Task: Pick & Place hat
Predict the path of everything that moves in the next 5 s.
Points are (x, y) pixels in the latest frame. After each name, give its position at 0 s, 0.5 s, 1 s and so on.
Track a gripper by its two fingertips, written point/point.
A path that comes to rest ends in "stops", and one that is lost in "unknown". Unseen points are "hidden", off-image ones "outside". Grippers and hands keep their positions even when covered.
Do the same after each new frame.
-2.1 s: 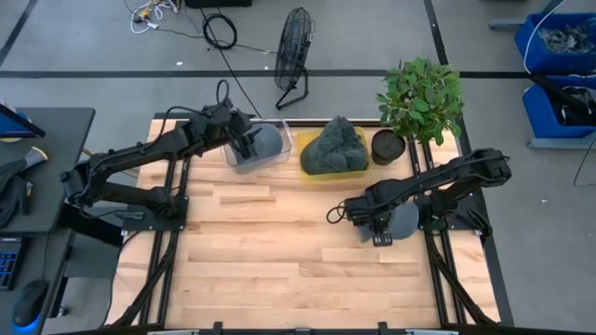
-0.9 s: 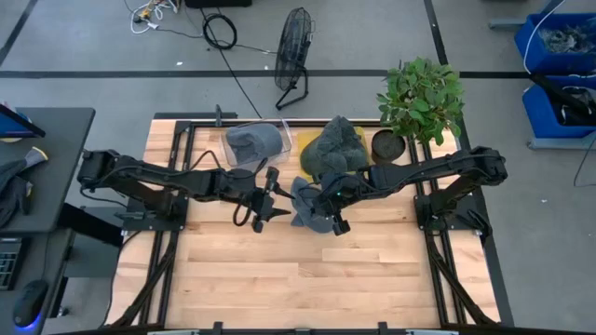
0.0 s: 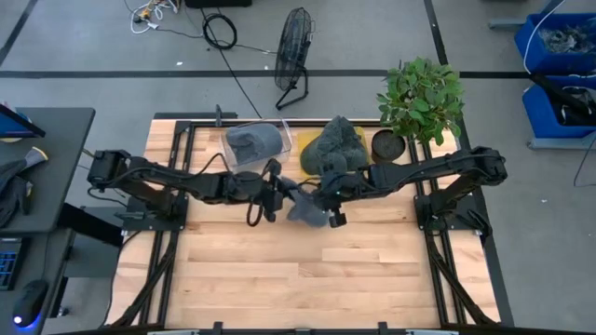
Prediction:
blue-grey cap: (305, 202) (279, 169) (270, 153) (261, 138) (264, 132) (264, 133) (260, 135) (258, 137) (258, 140) stops
robot's left gripper: (298, 189)/(298, 189) (263, 134)/(263, 135) (262, 122)/(262, 122) (261, 114)/(261, 115) (263, 98)/(263, 99) (255, 127)/(255, 127) (252, 133)/(252, 134) (264, 135)/(264, 135) (254, 148)/(253, 149) (256, 146)/(256, 151) (250, 147)/(251, 156)
robot's right gripper: (311, 203)/(310, 198) (327, 205)/(325, 196) (325, 205)/(323, 196) stops

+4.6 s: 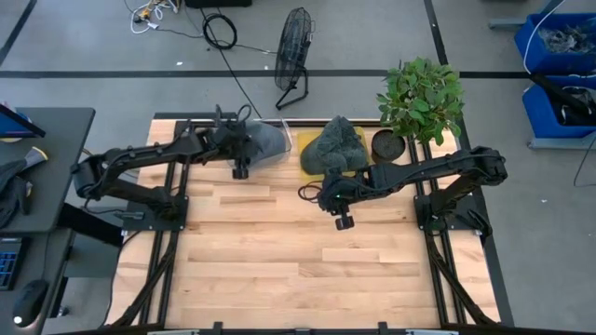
robot's left gripper: (256, 148)/(256, 154) (247, 143)/(250, 152) (254, 129)/(258, 137) (262, 136)/(262, 136) (254, 147)/(254, 147) (247, 135)/(247, 135) (227, 149)/(227, 149) (228, 155)/(228, 155) (227, 156)/(227, 156) (230, 161)/(230, 161) (233, 167)/(233, 167)
robot's right gripper: (323, 207)/(321, 199) (321, 207)/(320, 199) (319, 207)/(317, 199) (316, 206)/(315, 198) (316, 206)/(315, 198) (319, 206)/(317, 198) (343, 197)/(342, 188) (351, 197)/(350, 189) (368, 196)/(366, 187) (369, 194)/(368, 186) (368, 178)/(370, 172)

